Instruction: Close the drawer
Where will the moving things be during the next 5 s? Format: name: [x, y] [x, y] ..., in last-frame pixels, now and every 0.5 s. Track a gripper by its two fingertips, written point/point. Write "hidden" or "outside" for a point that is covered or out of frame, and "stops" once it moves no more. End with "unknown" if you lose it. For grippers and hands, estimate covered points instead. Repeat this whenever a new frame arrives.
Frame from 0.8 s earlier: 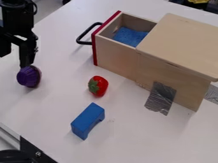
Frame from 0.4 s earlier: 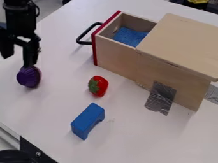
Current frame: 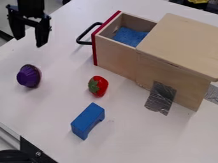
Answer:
wooden drawer with red front and black handle: [131, 45] [131, 45] [131, 45] [132, 45] [133, 46] [135, 47] [142, 49] [146, 51] [154, 54] [164, 57] [166, 58]
black robot gripper: [20, 38]/[41, 46] [31, 36]/[51, 42] [45, 37]/[64, 41] [58, 39]/[75, 41] [61, 41]/[78, 43] [65, 43]/[81, 44] [71, 45]/[87, 46] [75, 44]/[92, 45] [84, 42]/[100, 43] [93, 44]/[110, 45] [93, 49]/[109, 50]

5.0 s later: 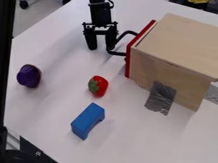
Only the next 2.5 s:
wooden drawer with red front and black handle: [166, 58] [173, 61] [178, 63] stops
black robot gripper: [93, 49]/[109, 50] [99, 52]/[115, 53] [102, 53]/[118, 56] [93, 37]/[111, 42] [74, 32]/[92, 39] [57, 30]/[74, 38]

